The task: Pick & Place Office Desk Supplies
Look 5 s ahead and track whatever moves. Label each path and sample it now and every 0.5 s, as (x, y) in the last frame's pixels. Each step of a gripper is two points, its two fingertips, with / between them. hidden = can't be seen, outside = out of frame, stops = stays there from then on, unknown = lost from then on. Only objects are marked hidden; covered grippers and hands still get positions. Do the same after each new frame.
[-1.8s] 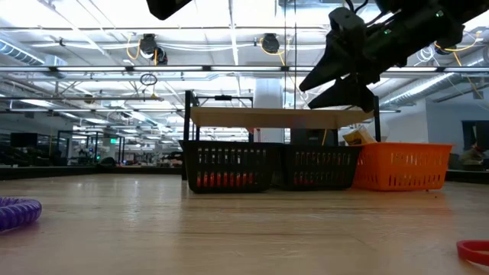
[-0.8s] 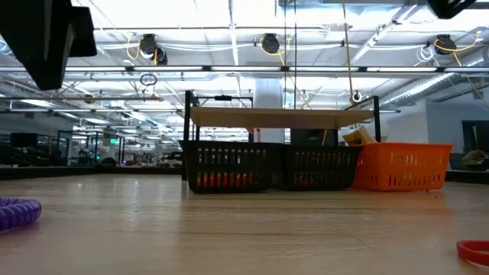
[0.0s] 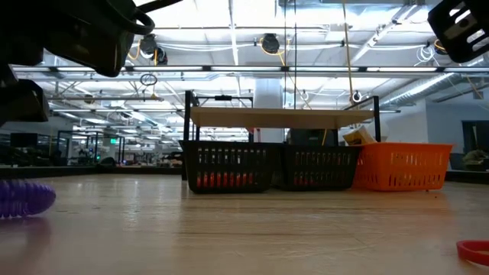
purple spiral hair tie: (15, 199) (9, 199) (5, 194) (5, 194) (6, 194) (6, 188) (2, 171) (3, 205) (138, 11) (198, 39) hidden
robot's left gripper: outside outside outside outside outside outside outside outside outside (203, 11)/(203, 11) (216, 37)/(217, 37)

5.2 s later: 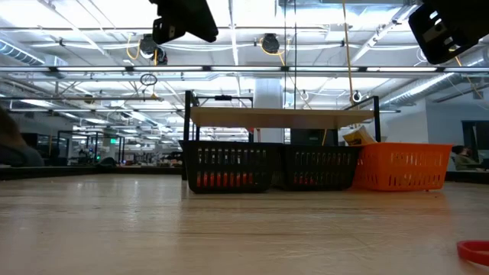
robot's left gripper: (215, 39)/(217, 35) (165, 41)/(167, 22) (100, 1)/outside outside outside outside outside outside outside outside outside
robot's right gripper: outside outside outside outside outside outside outside outside/(461, 251) outside/(487, 234) outside outside

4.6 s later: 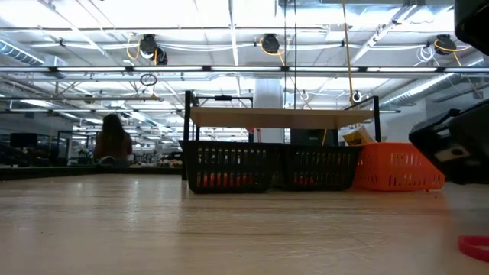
red rubber band: (484, 249) (484, 251) (484, 254) (482, 255) (473, 249) (468, 246) stops
robot's right gripper: outside outside outside outside (413, 121)/(413, 121) (422, 83)/(422, 83) outside outside outside outside outside

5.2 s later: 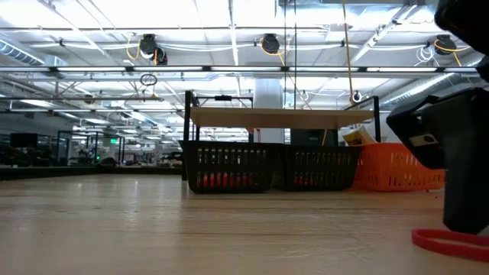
red rubber band: (466, 246) (462, 242) (458, 238) (455, 235) (454, 235) (454, 235) (454, 235) (454, 235) (454, 235) (437, 234) (414, 235)
robot's right gripper: outside outside outside (443, 160)/(442, 160) outside outside outside outside outside outside/(474, 250) outside

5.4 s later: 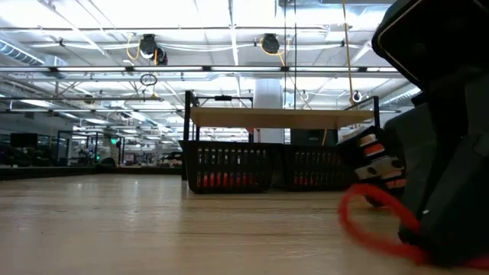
red rubber band: (413, 240) (437, 151) (382, 117) (327, 82) (309, 102) hidden hidden hidden hidden hidden hidden
robot's left gripper: outside outside outside outside outside outside (143, 46)/(138, 31) (11, 65)/(5, 53) outside outside outside
robot's right gripper: outside (405, 108)/(405, 109) outside (327, 20)/(327, 20) (311, 70)/(311, 70) (305, 65)/(306, 66) outside/(324, 16) outside outside outside outside

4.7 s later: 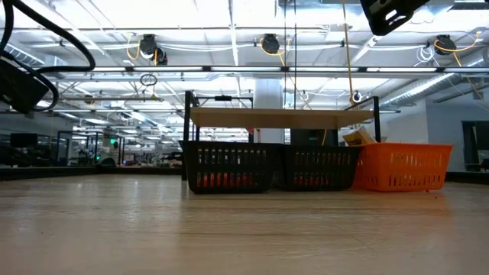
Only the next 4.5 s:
robot's left gripper: outside outside outside outside outside outside (129, 12)/(129, 12) outside outside outside

